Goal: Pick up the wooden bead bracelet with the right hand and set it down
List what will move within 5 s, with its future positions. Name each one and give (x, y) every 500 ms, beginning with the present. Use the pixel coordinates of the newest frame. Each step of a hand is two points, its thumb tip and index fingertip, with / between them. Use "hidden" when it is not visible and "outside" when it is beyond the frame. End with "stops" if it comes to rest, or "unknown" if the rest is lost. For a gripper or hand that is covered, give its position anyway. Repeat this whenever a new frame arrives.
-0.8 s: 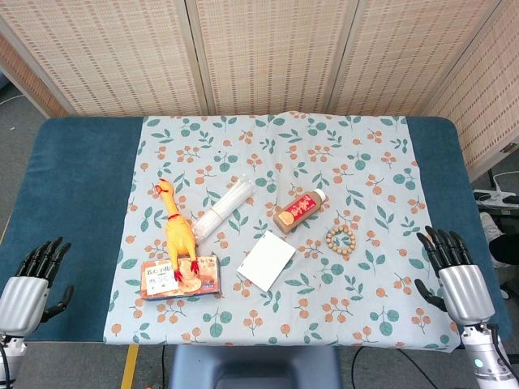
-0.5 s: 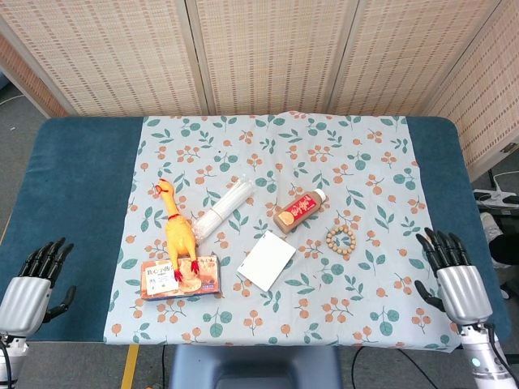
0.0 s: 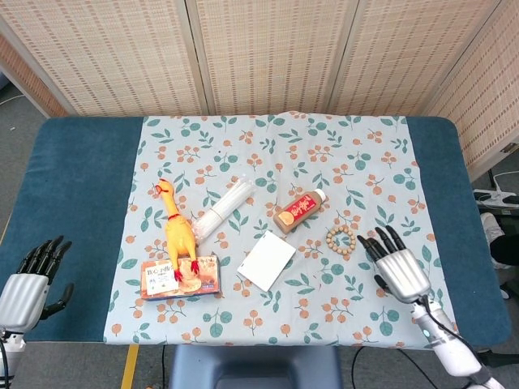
wooden bead bracelet: (341, 240) (341, 240) (341, 240) (341, 242) (331, 243) (316, 248) (310, 254) (304, 263) (307, 263) (311, 261) (314, 260)
left robot hand: (71, 284)/(71, 241) (67, 282)/(65, 240) (63, 281)/(60, 239) stops
right robot hand: (376, 276)/(358, 236) (358, 265)/(346, 237) (343, 255)/(336, 239) (342, 253)/(337, 242) (334, 249)/(330, 240) (318, 252)/(312, 253) (313, 252)/(301, 265) (307, 255)/(295, 275) (311, 256)/(297, 272) (315, 254)/(300, 270) (316, 253)/(303, 268)

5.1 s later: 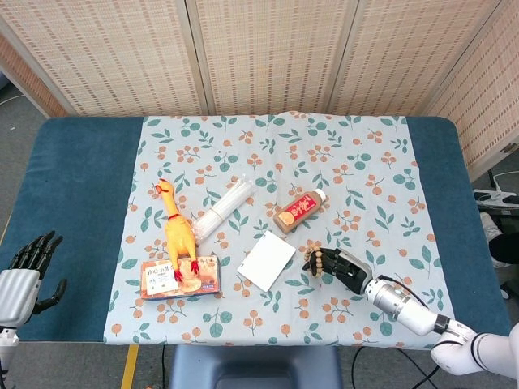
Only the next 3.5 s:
wooden bead bracelet: (314, 260) (312, 261) (311, 260) (314, 254) (323, 243) (337, 237) (351, 229) (360, 220)
right robot hand: (313, 254)/(303, 268) (315, 252)/(302, 270) (311, 255)/(300, 270) (318, 256)/(304, 263) (326, 252)/(316, 249) (338, 250)/(330, 240) (359, 257)/(344, 233) (375, 264)/(352, 224)

